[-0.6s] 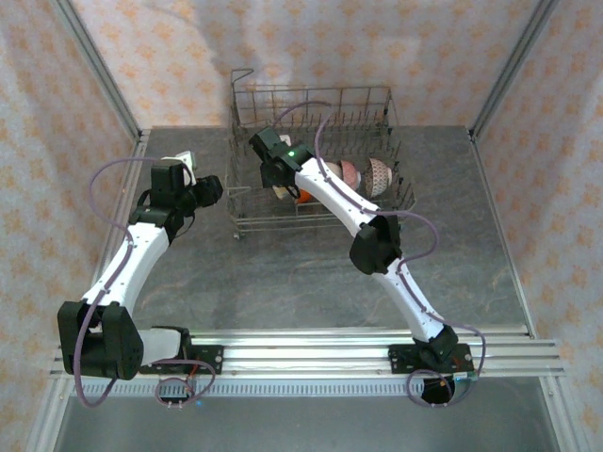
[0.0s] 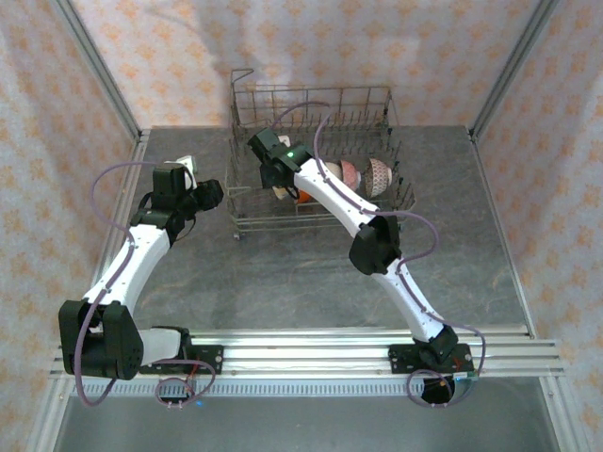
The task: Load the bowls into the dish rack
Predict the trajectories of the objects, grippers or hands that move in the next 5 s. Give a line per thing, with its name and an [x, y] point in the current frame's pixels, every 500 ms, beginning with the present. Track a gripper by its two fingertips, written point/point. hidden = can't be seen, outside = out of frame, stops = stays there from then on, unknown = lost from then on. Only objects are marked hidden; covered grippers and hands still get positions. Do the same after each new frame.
robot's left gripper: [205, 192]/[218, 188] [205, 192]/[218, 188] [205, 192]/[218, 188] [206, 192]/[219, 188] [207, 192]/[219, 188] [207, 192]/[219, 188] [207, 192]/[219, 188] [209, 193]/[220, 189] [211, 194]/[223, 190] [210, 190]/[221, 186] [180, 175]/[196, 171]
robot's right gripper: [272, 179]/[292, 176] [272, 181]/[291, 177] [271, 186]/[289, 179] [270, 186]/[291, 179] [268, 187]/[292, 179] [268, 186]/[292, 177] [270, 183]/[294, 174] [270, 183]/[294, 174] [268, 177]/[292, 168] [279, 144]/[309, 136] [397, 162]/[436, 167]

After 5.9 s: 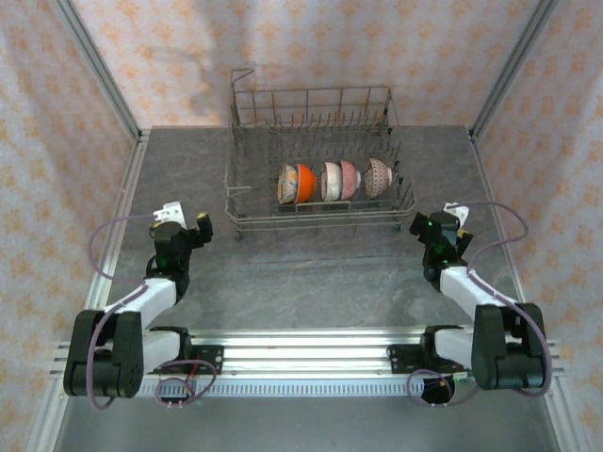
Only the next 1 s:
robot's left gripper: [166, 223]/[200, 216] [176, 217]/[208, 213] [177, 209]/[210, 205]
robot's right gripper: [426, 217]/[458, 231] [422, 208]/[453, 220] [419, 204]/[449, 215]

